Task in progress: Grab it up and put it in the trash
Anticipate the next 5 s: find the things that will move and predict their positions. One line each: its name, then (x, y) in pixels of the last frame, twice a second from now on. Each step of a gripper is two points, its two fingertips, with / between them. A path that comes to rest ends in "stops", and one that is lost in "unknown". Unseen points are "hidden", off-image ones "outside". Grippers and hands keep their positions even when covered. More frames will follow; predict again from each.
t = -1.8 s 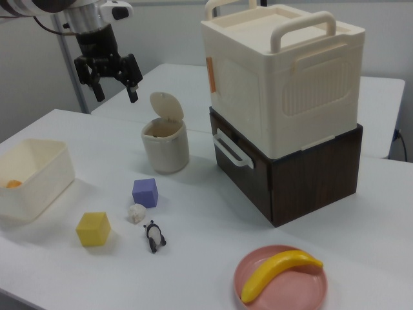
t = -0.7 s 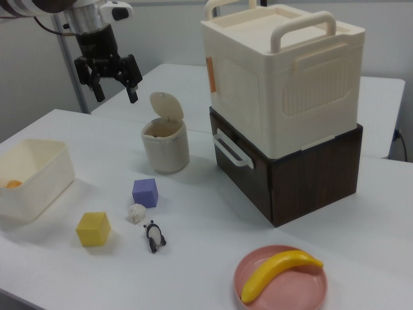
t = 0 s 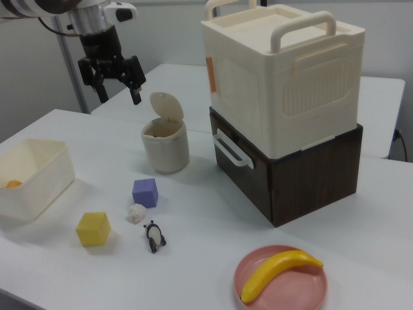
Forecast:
gripper: (137, 103)/(108, 102) (139, 104)/(109, 103) (139, 105)/(109, 103) (134, 106)/(104, 106) (134, 106)/(103, 106) (135, 106)/(104, 106) (134, 121)/(104, 123) (135, 149)/(105, 151) (126, 177)/(96, 180) (141, 193)/(112, 199) (151, 197)/(120, 206)

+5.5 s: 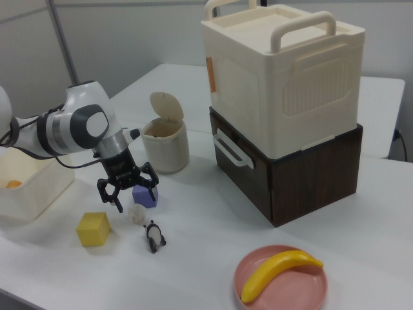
crumpled white paper ball: (137, 213) (137, 213) (137, 213) (137, 213) (137, 213) (137, 213) (136, 214) (136, 213) (136, 211) (124, 185) (120, 159)
gripper: (153, 199)/(123, 211) (152, 199)/(123, 212) (147, 196)/(117, 210) (146, 197)/(117, 212) (152, 208)/(123, 222) (151, 203)/(124, 218) (148, 203)/(123, 217) (140, 211)/(134, 214) (140, 209)/(135, 212) (137, 184)/(132, 186) (119, 149)/(114, 151)

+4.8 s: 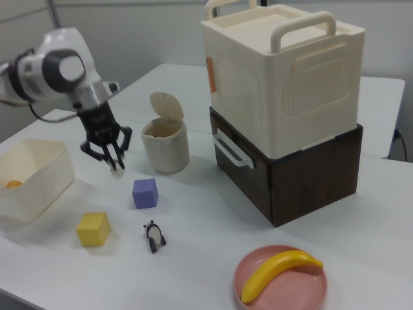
crumpled white paper ball: (117, 170) (124, 146) (139, 128) (153, 122) hidden hidden hidden hidden hidden hidden hidden
gripper: (123, 168)/(117, 170) (122, 135)/(117, 137) (144, 130)/(140, 131) (159, 117)/(155, 118) (163, 110)/(157, 112) (170, 108)/(145, 115) (170, 109)/(144, 116) (168, 93)/(141, 102) (160, 95)/(131, 102) (138, 105)/(108, 110) (114, 112)/(86, 115)

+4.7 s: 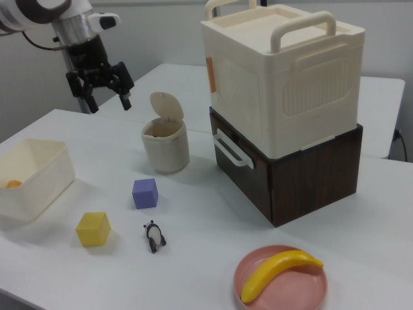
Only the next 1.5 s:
gripper: (128, 108)/(98, 111) (114, 114)/(86, 115) (117, 114)/(89, 116) (120, 113)/(92, 115)

